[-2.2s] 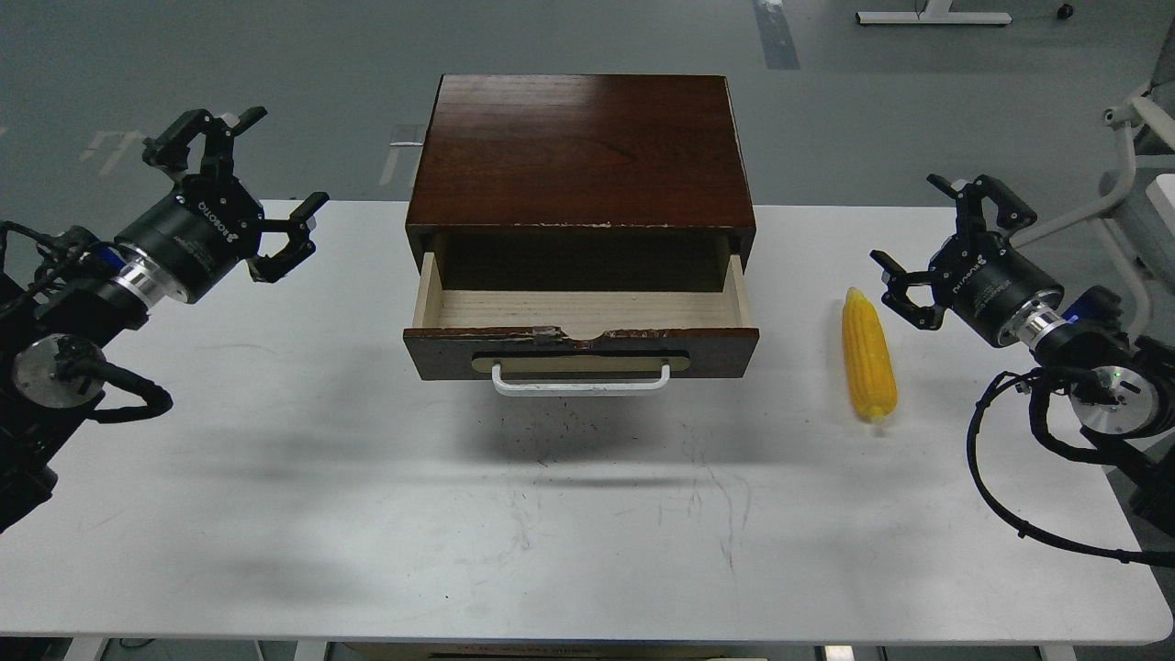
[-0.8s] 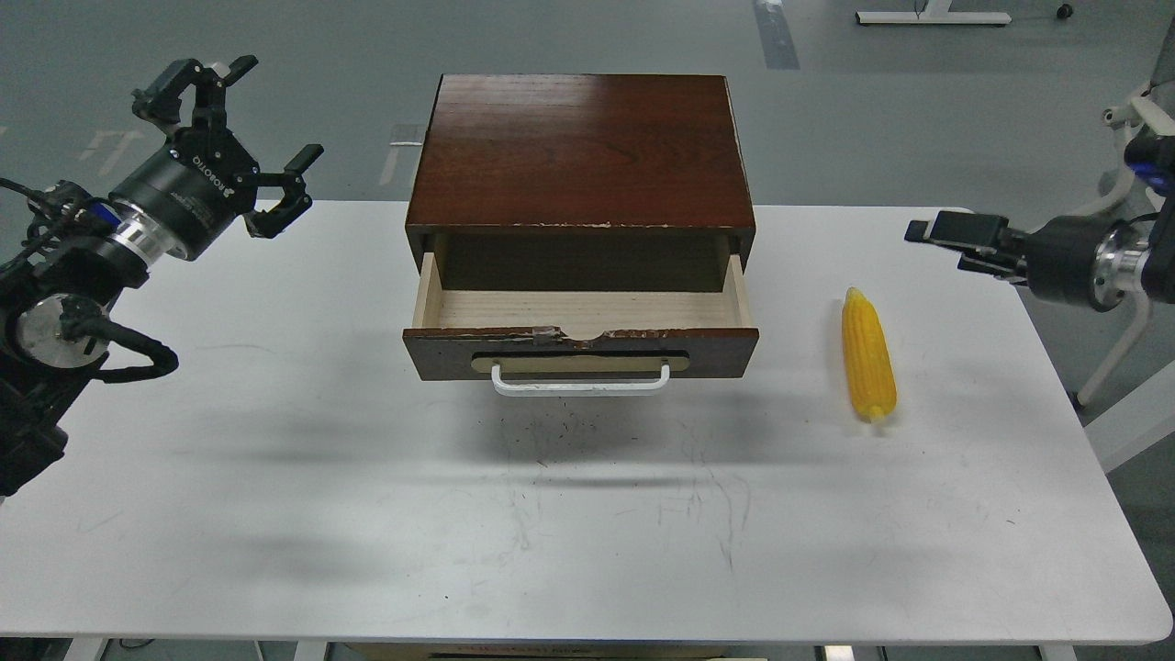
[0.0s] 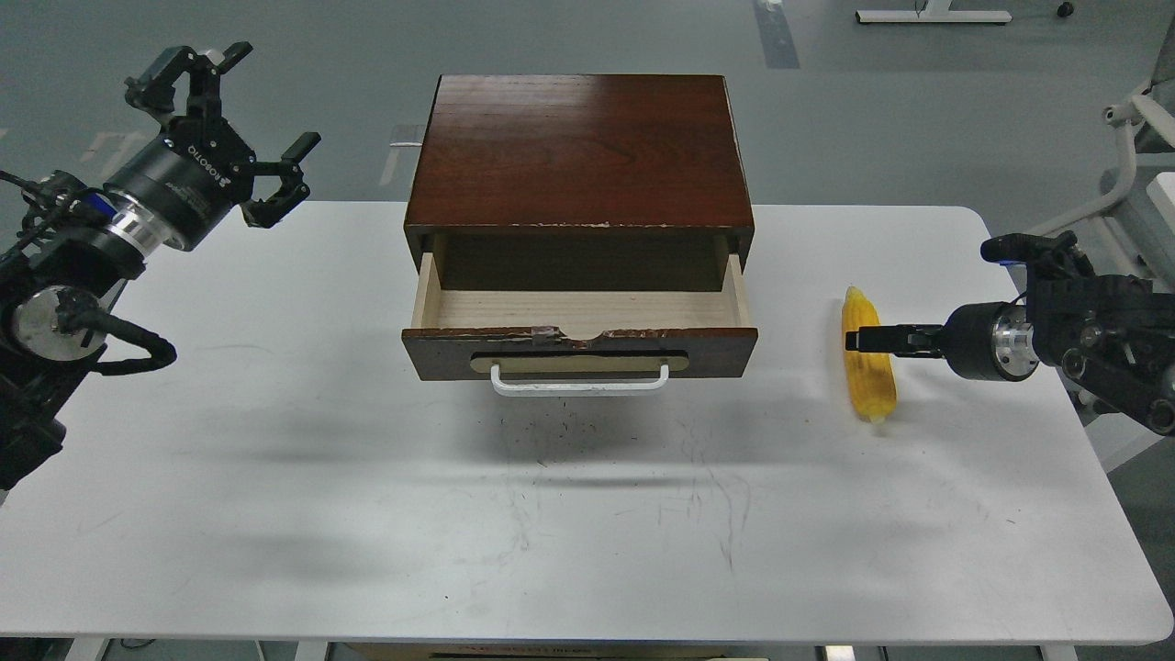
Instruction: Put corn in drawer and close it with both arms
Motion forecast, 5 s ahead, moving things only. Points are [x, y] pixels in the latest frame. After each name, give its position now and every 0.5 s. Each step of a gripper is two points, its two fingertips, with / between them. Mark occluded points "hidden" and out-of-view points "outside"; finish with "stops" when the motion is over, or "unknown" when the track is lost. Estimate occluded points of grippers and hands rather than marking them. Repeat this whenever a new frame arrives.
yellow corn cob: [868, 354] [868, 356] [856, 296] [773, 165] [613, 181] [550, 241] [561, 264] [569, 287] [576, 308] stops
robot's left gripper: [241, 43]/[307, 125] [245, 46]/[311, 128] [243, 45]/[309, 127] [241, 33]/[309, 117] [232, 19]/[301, 105] [223, 17]/[293, 103] [222, 19]/[291, 105] [222, 19]/[291, 105] [219, 18]/[289, 104] [219, 17]/[288, 103] [212, 5]/[285, 91]
robot's right gripper: [855, 341]/[911, 347] [853, 360]/[891, 363] [876, 360]/[882, 360] [799, 156]/[804, 155] [648, 203]/[650, 200] [597, 256]/[597, 251] [608, 287]/[612, 253] [612, 309]/[617, 258] [607, 301]/[614, 231] [591, 74]/[648, 35] outside/[861, 49]

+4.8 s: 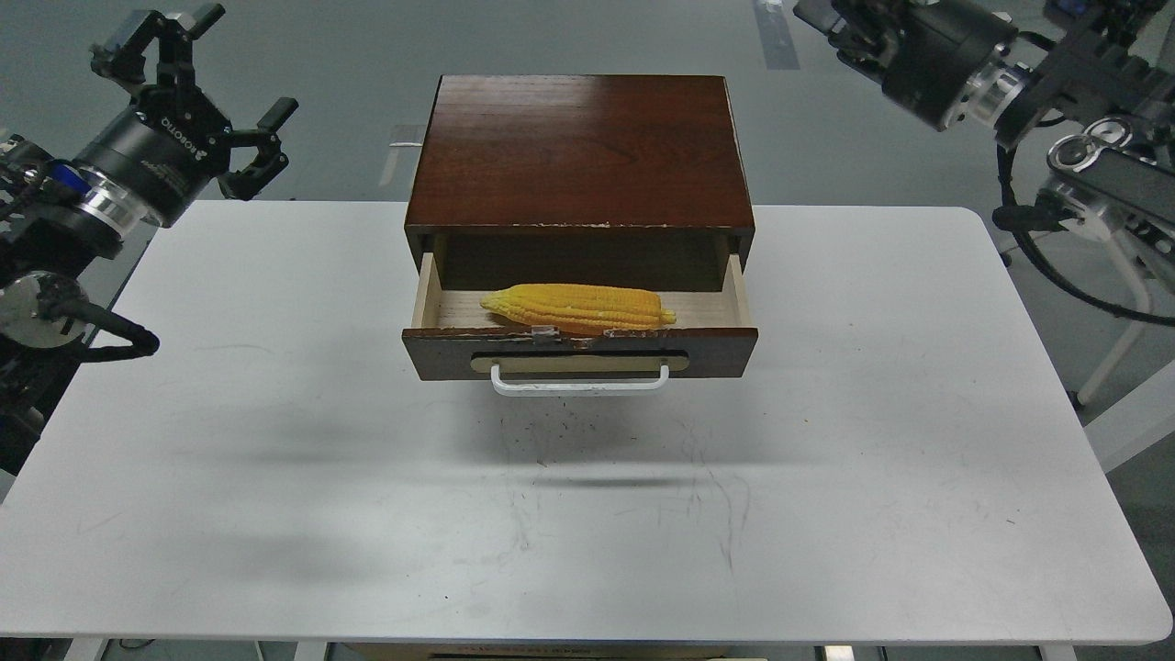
yellow corn cob: [576, 308] [576, 308] [576, 308] [576, 308] [576, 308] [576, 308] [576, 306] [575, 303] [573, 290] [576, 265] [573, 250]
wooden drawer with white handle: [580, 319] [580, 319] [580, 319] [580, 319] [580, 319] [580, 319] [579, 317] [578, 313] [577, 300] [578, 276] [577, 257]
robot's left gripper: [214, 7]/[285, 93] [216, 8]/[287, 94] outside/[379, 50] [643, 151]/[615, 156] [697, 404]/[697, 404] [636, 457]/[636, 457] [606, 425]/[606, 425] [592, 396]/[592, 396] [576, 377]/[576, 377] [568, 339]/[568, 339] [558, 329]/[558, 329]
robot's right gripper: outside/[797, 2] [978, 59]/[936, 137] [995, 121]/[934, 191] [995, 127]/[936, 197] [1000, 145]/[943, 213] [1000, 149]/[943, 217] [998, 154]/[941, 221] [997, 154]/[941, 221] [995, 157]/[939, 224] stops

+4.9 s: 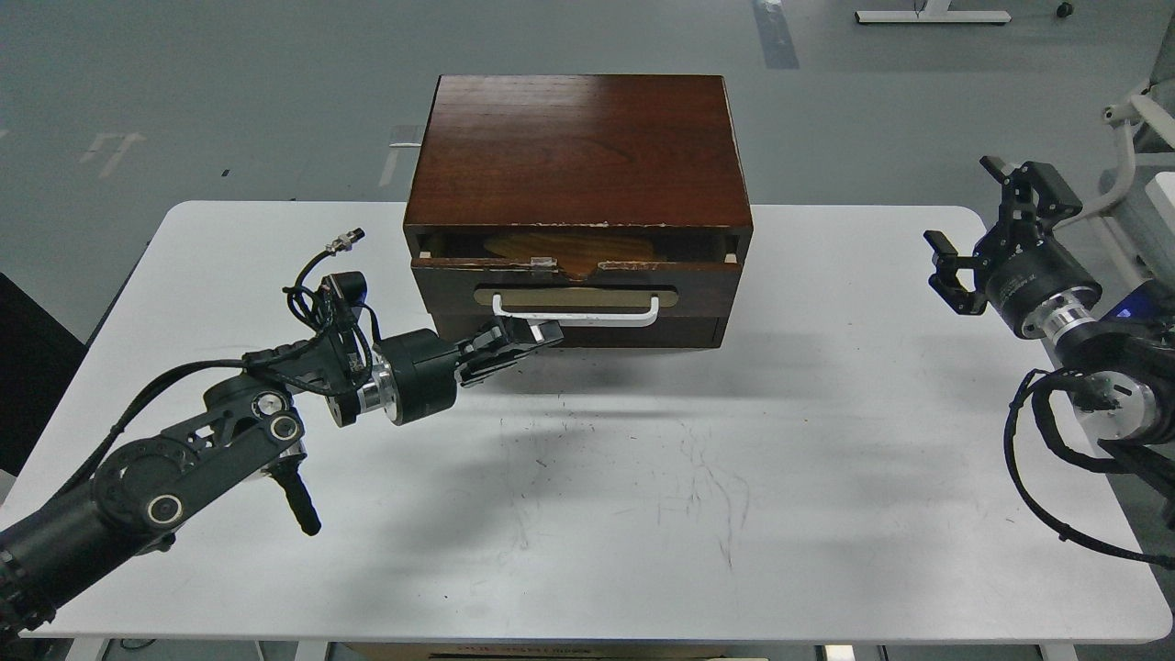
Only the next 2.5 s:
wooden drawer with white handle: [576, 259] [578, 244] stops
robot's left gripper: [558, 330]/[558, 330] [556, 300]/[556, 300] [543, 293]/[543, 293] [548, 314]/[547, 316] [384, 43]/[421, 126] [253, 145]/[302, 217]

